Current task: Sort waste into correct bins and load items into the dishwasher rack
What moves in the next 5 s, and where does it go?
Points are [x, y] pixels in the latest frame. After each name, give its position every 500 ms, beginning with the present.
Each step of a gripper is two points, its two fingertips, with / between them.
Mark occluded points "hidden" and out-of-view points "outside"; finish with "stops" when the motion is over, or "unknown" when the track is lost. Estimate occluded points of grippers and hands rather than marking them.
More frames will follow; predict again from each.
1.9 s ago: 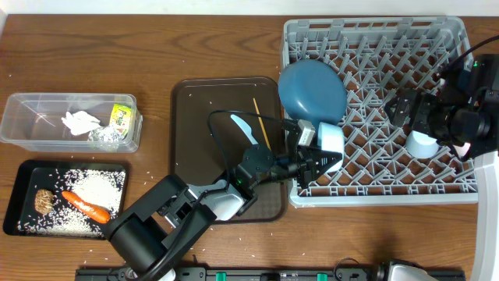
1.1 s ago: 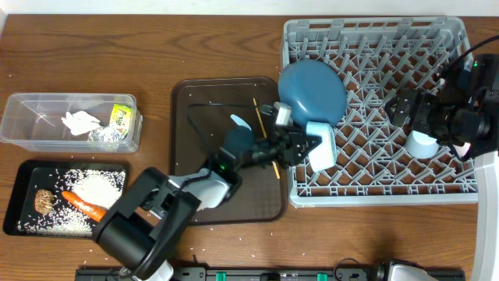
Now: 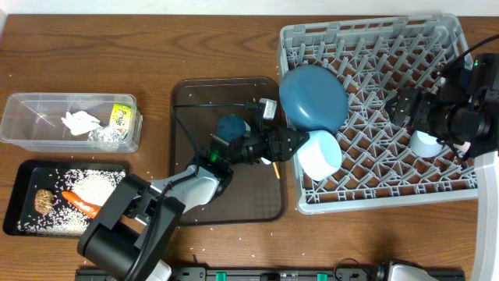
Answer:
light blue bowl: [319, 155] [315, 157] [312, 159] stops
light blue plastic knife: [251, 139] [251, 139] hidden hidden [251, 139] [251, 139] [251, 139] [251, 139] [247, 141] [249, 132] [281, 91]
left gripper: [305, 133]/[310, 137] [300, 134]/[304, 140] [292, 137]/[291, 154] [265, 143]/[263, 166] [224, 147]/[226, 172] [180, 134]/[189, 162] [160, 135]/[172, 163] stops
right gripper: [392, 124]/[390, 101] [392, 124]/[390, 101] [392, 124]/[390, 100] [393, 123]/[393, 97] [372, 125]/[372, 98] [264, 140]/[254, 120] [243, 148]/[255, 134] [244, 150]/[261, 137] [245, 147]/[254, 141] [249, 138]/[255, 133] [281, 101]/[288, 98]

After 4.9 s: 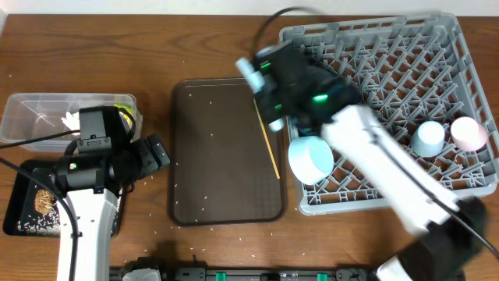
light blue plastic knife: [260, 94] [365, 80] [360, 100] hidden hidden [358, 109] [358, 109] [358, 109] [359, 111] [361, 112] hidden
wooden chopstick: [267, 138] [267, 138] [267, 138] [267, 138] [264, 139] [262, 141] [258, 109] [360, 84] [372, 96] [356, 115] [354, 119]
right gripper: [261, 105]/[268, 101] [361, 87]/[369, 87] [354, 97]/[365, 96] [291, 112]/[306, 106] [260, 130]/[271, 124] [257, 140]/[264, 137] [256, 114]/[264, 110] [356, 85]/[364, 84] [361, 83]/[363, 75] [335, 87]/[330, 70] [334, 123]/[319, 94]

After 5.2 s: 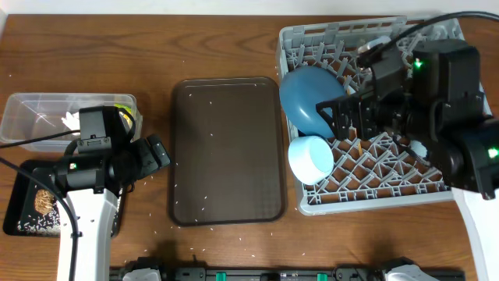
left gripper: [157, 136]/[169, 163] [157, 136]/[169, 163] [157, 135]/[169, 163] [157, 134]/[169, 162] [157, 134]/[169, 162] [157, 134]/[169, 162] [156, 135]/[169, 163] [148, 142]/[165, 162] [121, 162]/[153, 151] [108, 164]/[160, 160] [120, 164]/[169, 162]
right gripper: [337, 140]/[317, 106] [338, 141]/[317, 107] [354, 142]/[371, 120] [362, 149]/[410, 137] [349, 165]/[397, 155] stops

